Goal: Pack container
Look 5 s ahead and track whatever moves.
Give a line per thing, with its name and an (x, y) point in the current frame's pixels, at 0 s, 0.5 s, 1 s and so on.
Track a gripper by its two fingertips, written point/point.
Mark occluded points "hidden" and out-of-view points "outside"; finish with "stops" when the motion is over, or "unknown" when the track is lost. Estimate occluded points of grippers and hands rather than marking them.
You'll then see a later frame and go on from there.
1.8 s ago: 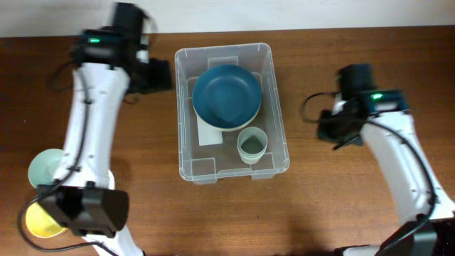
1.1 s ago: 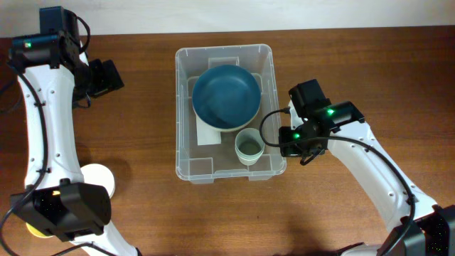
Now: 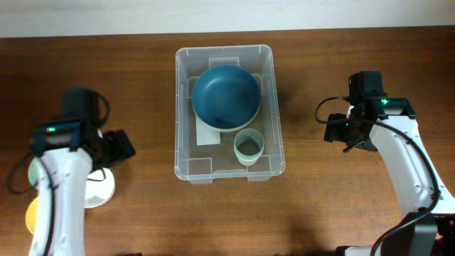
small white bowl: (95, 188) (95, 188) (99, 182) (144, 142) (189, 128) (208, 148) (209, 153) stops
small mint green bowl: (51, 169) (51, 169) (51, 169) (51, 169) (51, 169) (51, 169) hidden hidden hidden (60, 147) (116, 108)
robot's left gripper: (86, 171)/(124, 151) (99, 184)/(129, 165) (118, 174)/(119, 173) (132, 129)/(132, 129) (219, 125)/(219, 125) (222, 148)/(231, 150) (168, 118)/(196, 115) (46, 144)/(70, 123) (61, 166)/(79, 149) (76, 149)/(76, 149) (144, 82)/(144, 82)

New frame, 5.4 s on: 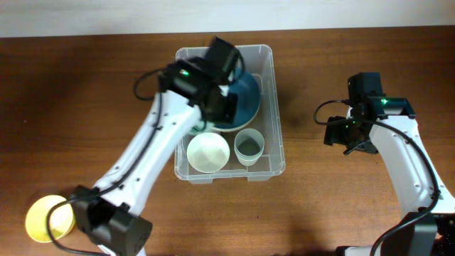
small mint green bowl: (194, 116) (208, 152) stops
small yellow bowl: (50, 219) (50, 219) (51, 216) (52, 215) (52, 215) (53, 215) (89, 185) (147, 135) (189, 125) (205, 144) (208, 150)
robot's left gripper: (221, 117)/(221, 117) (218, 148)/(232, 151) (139, 115)/(168, 110) (43, 197)/(68, 165) (54, 214)/(72, 183) (65, 210)/(76, 191) (74, 196)/(74, 196) (147, 92)/(147, 92) (218, 124)/(218, 124) (218, 138)/(230, 138) (172, 108)/(191, 105)

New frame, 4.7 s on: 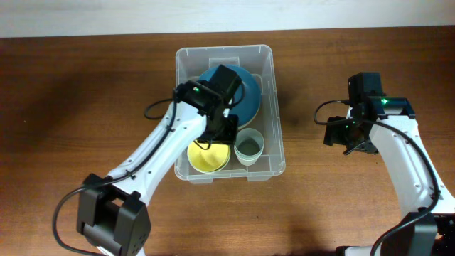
robot's left gripper: (214, 138)/(231, 139) (156, 96)/(171, 93) (217, 117)/(217, 117) (220, 128)/(220, 128) (219, 134)/(219, 134) (182, 80)/(198, 81) (89, 75)/(128, 65) (71, 83)/(115, 75) (81, 145)/(125, 137) (95, 183)/(136, 175) (95, 184)/(136, 176)
robot's right gripper: (331, 139)/(359, 145) (332, 123)/(361, 129) (332, 124)/(361, 131) (332, 125)/(361, 132) (333, 126)/(362, 133) (328, 105)/(361, 110) (318, 75)/(356, 77) (337, 86)/(380, 92) (343, 149)/(386, 156) (343, 155)/(385, 161) (333, 157)/(376, 155)

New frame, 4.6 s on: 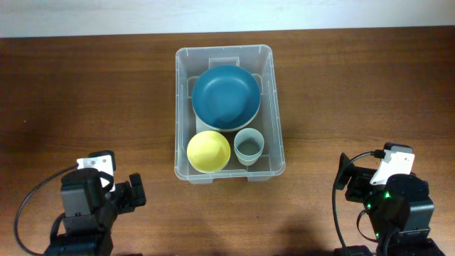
robot's left gripper: (95, 184)/(136, 176) (95, 184)/(136, 176) (95, 184)/(136, 176) (95, 184)/(136, 176) (95, 184)/(136, 176) (96, 184)/(137, 176) (104, 161)/(145, 158) (115, 159)/(155, 164) stops
robot's right gripper: (343, 155)/(385, 162) (331, 161)/(374, 158) (326, 150)/(367, 147) (319, 157)/(358, 154) stops

